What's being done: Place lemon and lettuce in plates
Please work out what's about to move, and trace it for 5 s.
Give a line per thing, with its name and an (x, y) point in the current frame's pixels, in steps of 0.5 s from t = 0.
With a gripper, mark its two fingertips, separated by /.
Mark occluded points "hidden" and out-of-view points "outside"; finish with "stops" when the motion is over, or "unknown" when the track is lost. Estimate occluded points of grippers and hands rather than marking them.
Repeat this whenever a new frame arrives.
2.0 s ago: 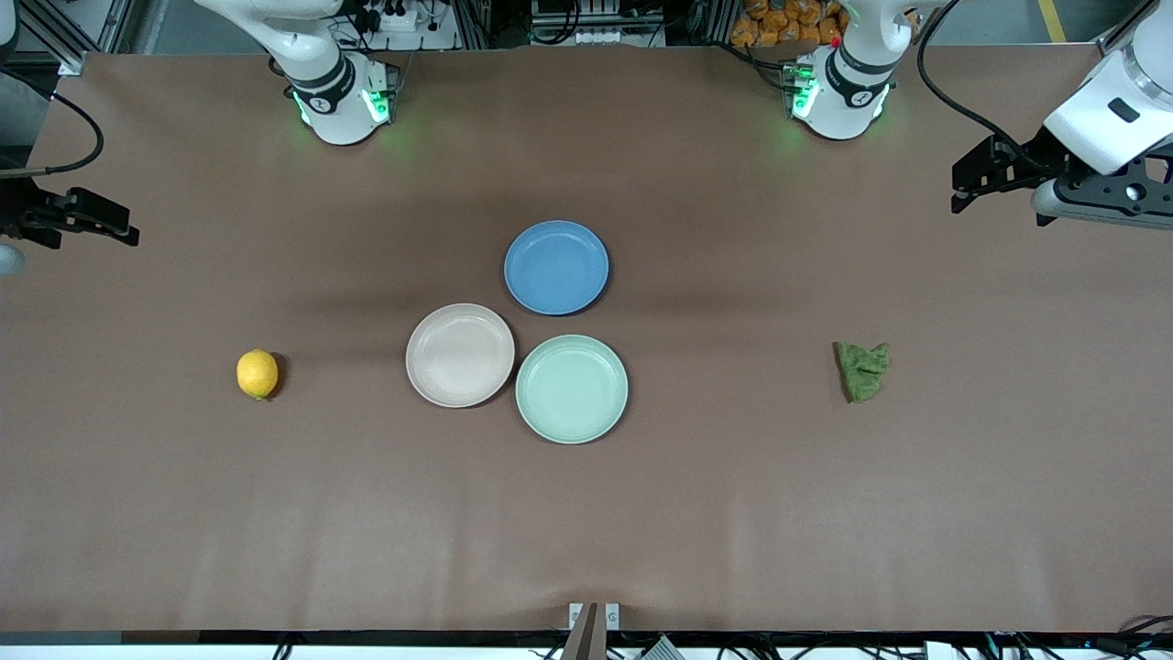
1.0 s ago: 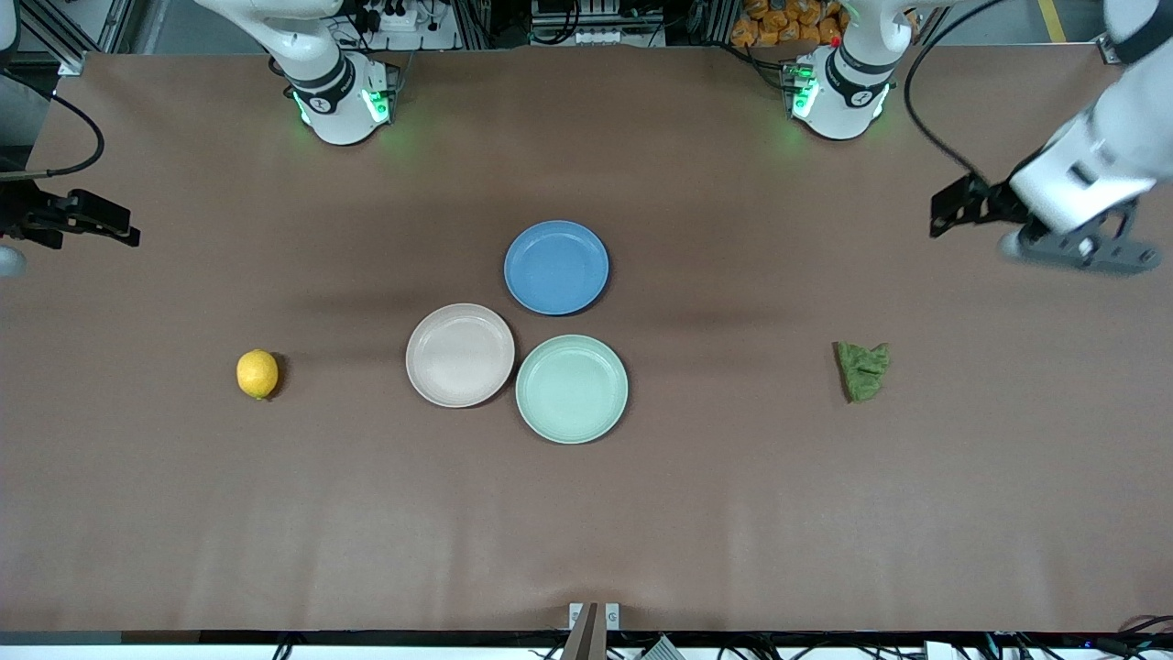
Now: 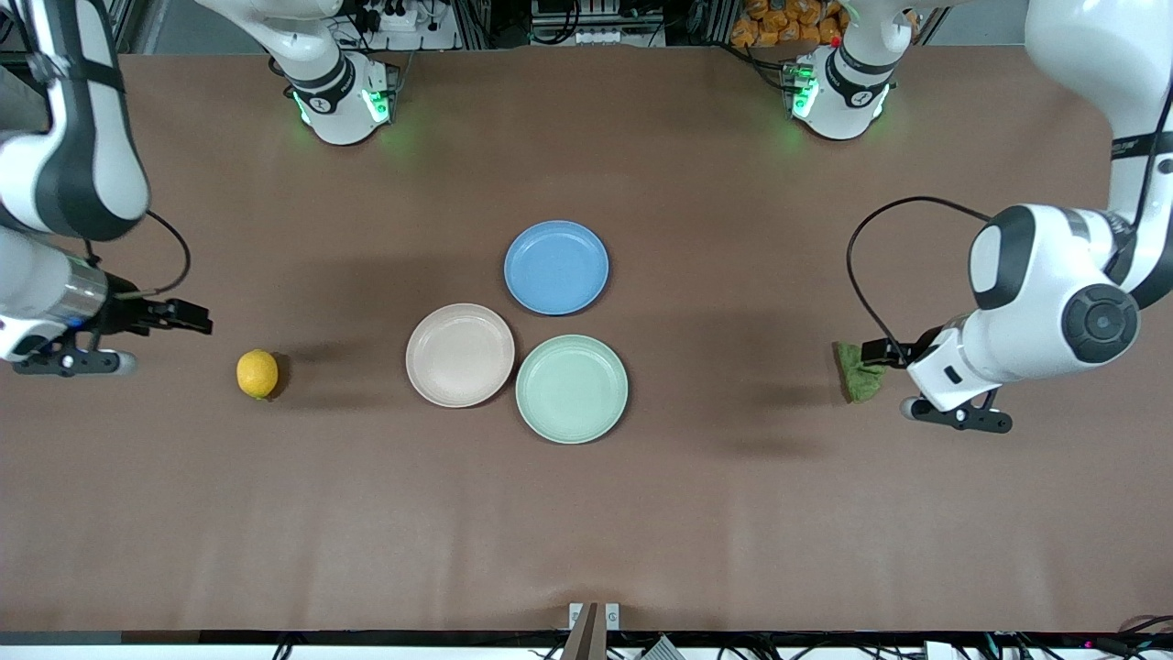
robot's left gripper: (867, 362)/(923, 371) (837, 372)/(890, 380) (829, 377)/(880, 386) (830, 377)/(879, 385) (827, 374)/(875, 381) (830, 369)/(878, 376) (830, 368)/(878, 374) (831, 368)/(879, 374) (831, 368)/(879, 374) (831, 368)/(879, 374) (836, 368)/(867, 372)
robot's right gripper: (152, 330)/(209, 329) (182, 353)/(235, 351) (200, 371)/(251, 369) (211, 378)/(259, 374) (215, 377)/(263, 374) (225, 384)/(271, 381) (232, 384)/(276, 381) (238, 388)/(277, 385) (245, 388)/(274, 386) (246, 385)/(275, 382) (238, 395)/(268, 392)

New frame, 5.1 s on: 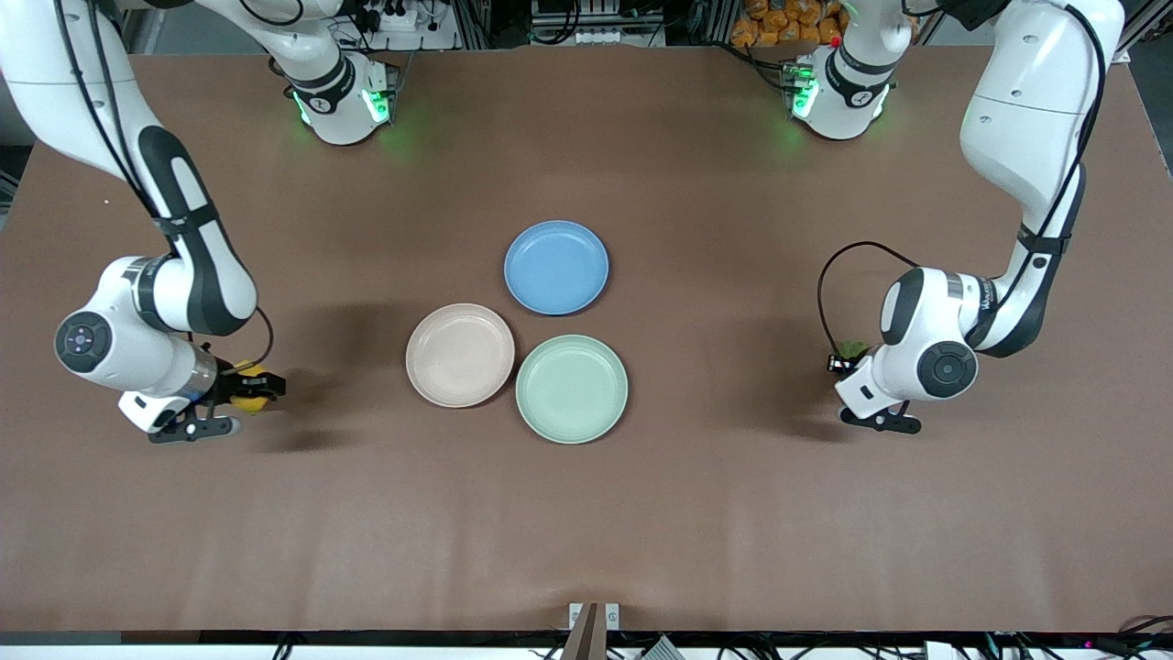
yellow lemon: (249, 389) (290, 385) (363, 378) (422, 368) (458, 363) stops
green lettuce leaf: (861, 368) (860, 369) (856, 375) (828, 381) (779, 381) hidden (653, 359) (628, 357) (619, 363) (604, 385) (583, 407)
robot's left gripper: (839, 369)/(861, 372) (846, 370)/(848, 370) (844, 376)/(846, 377) (825, 388)/(828, 388) (760, 388)/(763, 388) (686, 368)/(689, 368) (639, 363)/(642, 362) (598, 357)/(601, 356) (601, 363)/(603, 362) (591, 370)/(595, 369) (586, 393)/(620, 381)
robot's right gripper: (245, 400)/(276, 396) (281, 403)/(313, 394) (357, 395)/(387, 380) (418, 379)/(445, 361) (448, 376)/(473, 358) (449, 377)/(479, 355) (439, 382)/(480, 356) (407, 388)/(453, 362) (324, 403)/(376, 382) (220, 413)/(275, 401) (149, 409)/(208, 401)

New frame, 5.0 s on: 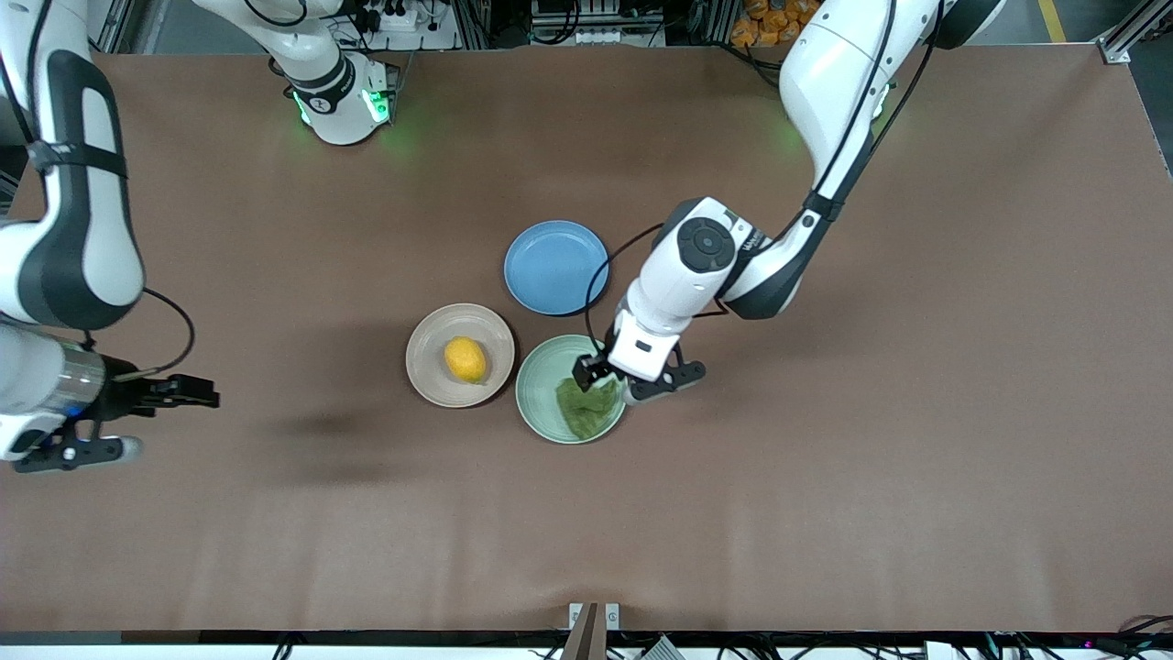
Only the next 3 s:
robot's left gripper: (583, 389)/(615, 378) (634, 434)/(677, 412) (719, 456)/(762, 430) (754, 394)/(805, 377) (835, 332)/(894, 326) (866, 299)/(931, 297) (903, 269)/(974, 269)
robot's right gripper: (155, 410)/(214, 401) (80, 375)/(148, 368) (45, 311)/(119, 303) (46, 265)/(122, 259) (54, 270)/(128, 264) (49, 263)/(123, 259) (27, 271)/(107, 267)

